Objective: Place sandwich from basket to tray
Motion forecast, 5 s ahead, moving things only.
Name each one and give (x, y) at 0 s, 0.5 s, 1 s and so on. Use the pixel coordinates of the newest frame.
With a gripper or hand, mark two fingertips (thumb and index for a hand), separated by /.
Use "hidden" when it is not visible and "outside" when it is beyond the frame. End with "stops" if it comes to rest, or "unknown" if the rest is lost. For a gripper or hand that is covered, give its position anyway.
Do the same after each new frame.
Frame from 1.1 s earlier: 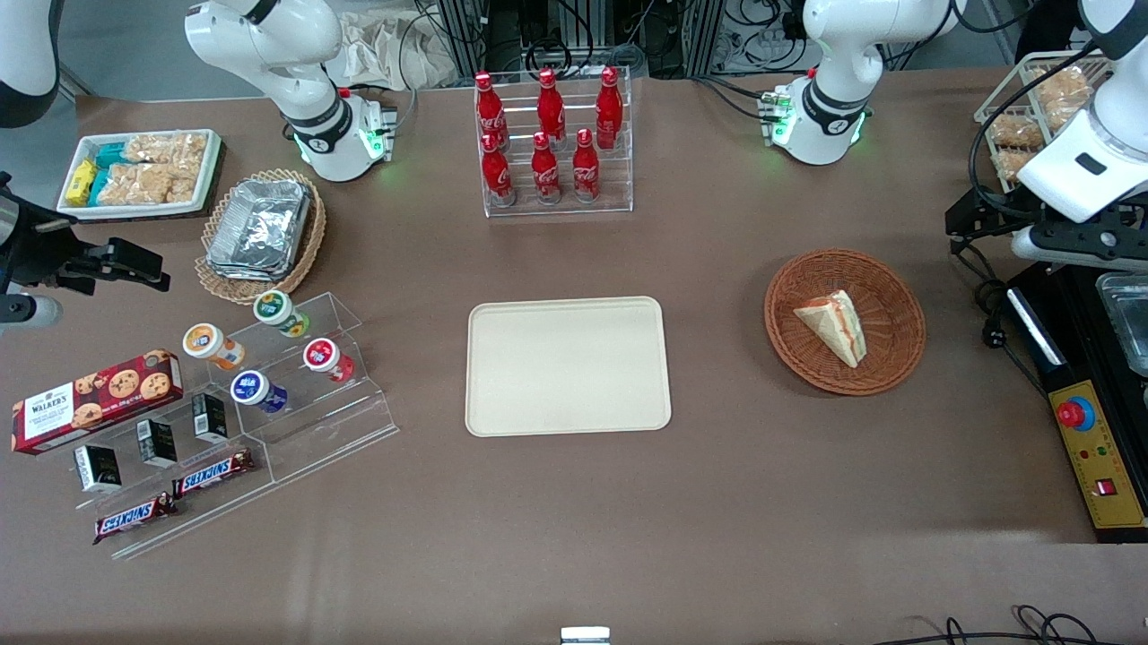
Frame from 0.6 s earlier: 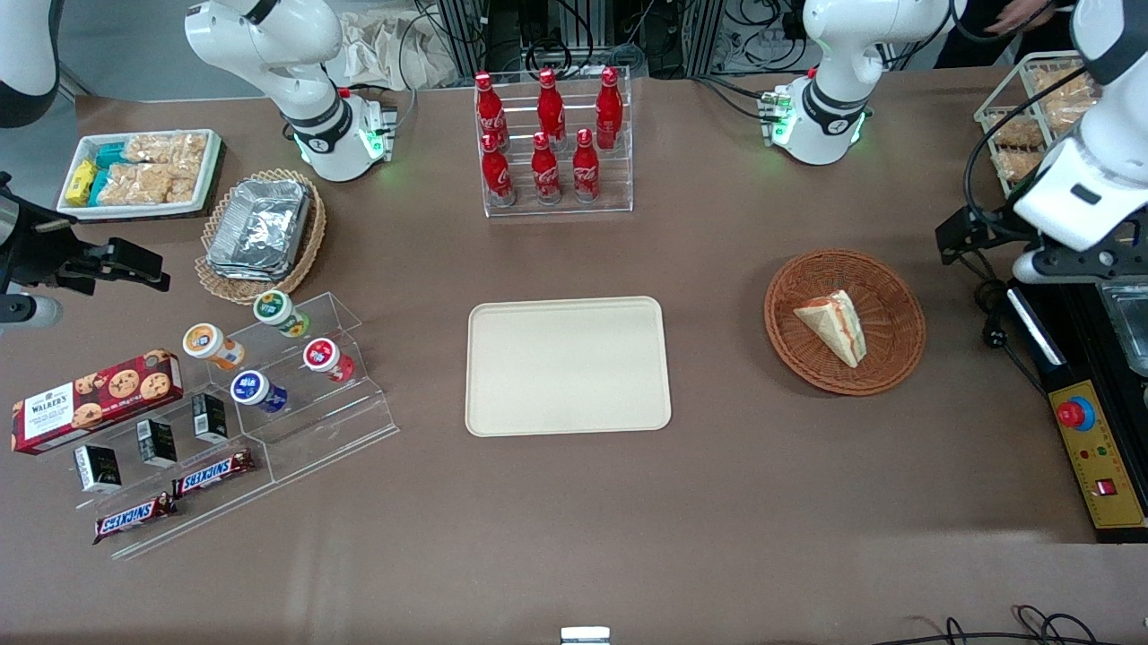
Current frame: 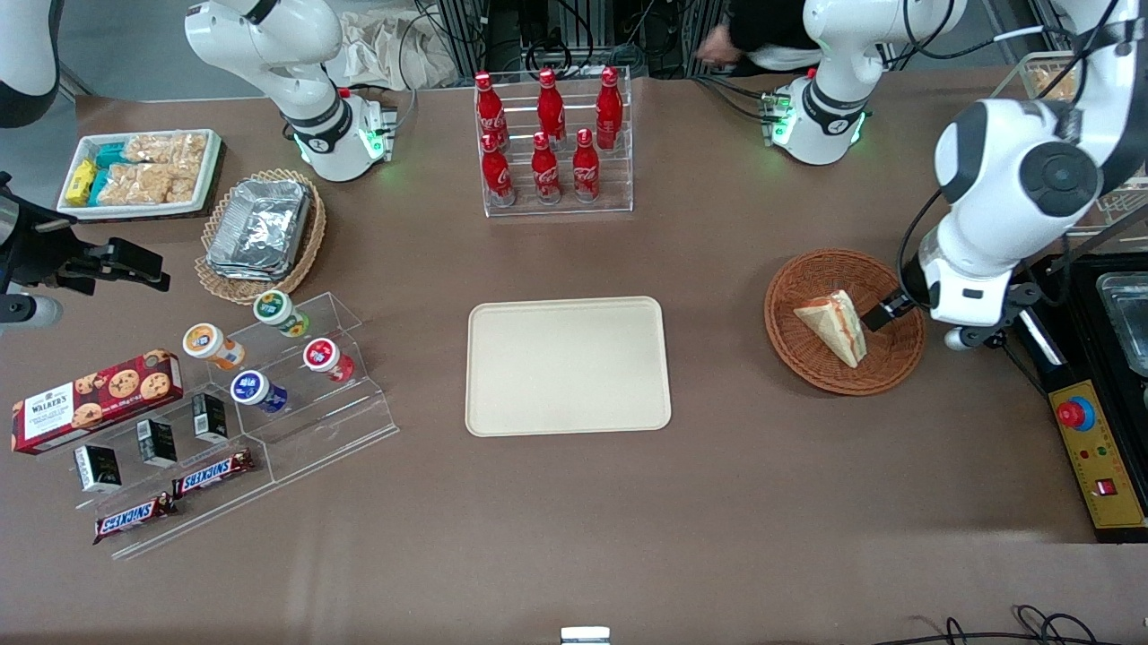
wrapped triangular sandwich: (834, 326) (834, 326) (834, 326) (854, 323) (874, 321) (821, 294) (712, 325) (662, 353) (649, 363) stops
passerby's hand: (705, 45)/(696, 57) (452, 20)/(459, 34) outside outside outside outside outside outside outside outside outside
gripper: (870, 325)/(912, 294) (846, 327)/(876, 293) (815, 332)/(841, 302) (823, 334)/(836, 320) (861, 302)/(873, 295) (834, 254)/(851, 250) (692, 287)/(708, 285) (644, 340)/(658, 339) (630, 343)/(642, 343) (625, 351)/(656, 350) (615, 380)/(666, 363)

